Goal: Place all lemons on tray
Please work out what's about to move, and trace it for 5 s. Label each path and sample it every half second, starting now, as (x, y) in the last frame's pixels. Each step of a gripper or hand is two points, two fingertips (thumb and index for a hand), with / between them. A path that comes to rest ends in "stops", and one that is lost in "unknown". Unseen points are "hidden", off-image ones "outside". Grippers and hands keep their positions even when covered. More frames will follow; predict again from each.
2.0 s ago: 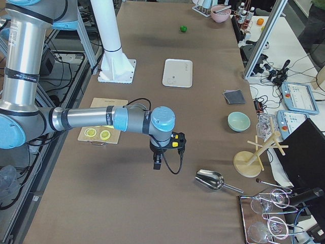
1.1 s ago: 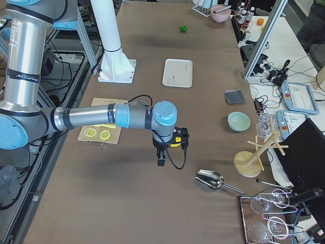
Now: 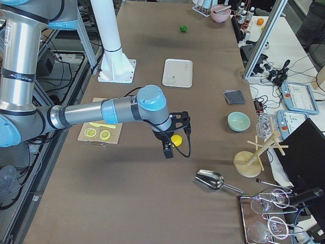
green lime: (183, 29) (183, 29) (183, 29) (183, 29) (183, 29) (183, 29) (183, 35) (183, 45) (183, 55) (183, 61) (181, 65)
robot's left gripper: outside (190, 4)/(184, 7) (191, 15)/(187, 19) (188, 26)/(184, 29) (185, 28)/(181, 31) (182, 29)/(179, 32) (183, 31)/(180, 32) (188, 36)/(186, 37) (183, 56)/(181, 57) (180, 63)/(178, 63) (184, 55)/(181, 56)
robot's right gripper: (169, 138)/(172, 156) (174, 129)/(177, 146) (176, 123)/(177, 138) stops

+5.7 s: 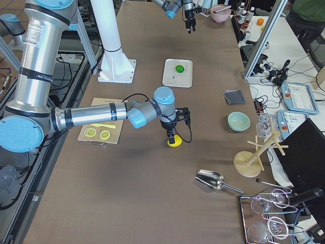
yellow lemon: (175, 141) (175, 141) (175, 141) (175, 141) (176, 127) (178, 102) (180, 78) (178, 78) stops
robot's left gripper: (192, 34)/(188, 36) (192, 33)/(187, 35) (192, 33)/(187, 35) (192, 32)/(187, 34) (192, 32)/(187, 34) (192, 32)/(187, 34) (190, 32)/(186, 34) (190, 32)/(185, 33) (189, 32)/(185, 33) (189, 32)/(185, 33) (193, 23)/(189, 25)
robot's right gripper: (170, 129)/(173, 143) (176, 129)/(180, 142) (174, 130)/(177, 142) (172, 135)/(175, 147) (173, 137)/(175, 146) (182, 111)/(181, 119) (180, 77)/(176, 82) (174, 71)/(170, 76) (174, 73)/(171, 78) (176, 70)/(173, 77) (177, 69)/(176, 77)

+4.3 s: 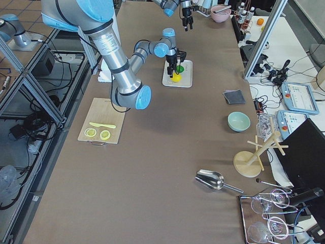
green-handled reacher tool: hidden hidden hidden hidden hidden hidden hidden hidden (302, 70) (274, 77) (245, 85)
robot's left gripper: (189, 32)/(185, 33) (190, 30)/(186, 31) (195, 14)/(191, 16) outside outside outside stops
robot's right gripper: (175, 71)/(172, 78) (177, 68)/(174, 76) (178, 74)/(179, 83) (174, 98)/(177, 110) (159, 142)/(161, 159) (155, 159)/(155, 177) (158, 166)/(158, 185) (158, 167)/(158, 186) (156, 166)/(157, 185) (154, 166)/(154, 185) (152, 167)/(152, 185)

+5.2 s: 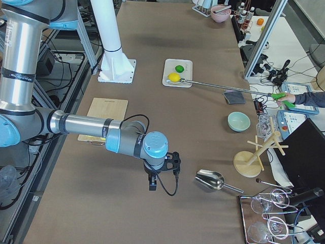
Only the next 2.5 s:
yellow lemon: (174, 77) (175, 104) (176, 130) (177, 137) stops
green-handled reacher tool: (231, 89) (234, 106) (238, 122) (237, 114) (235, 97) (234, 83)
human hand: (278, 100)/(277, 102) (285, 106)/(286, 110) (292, 113)/(294, 119) (290, 109)/(291, 114) (284, 101)/(284, 105) (280, 95)/(279, 98)

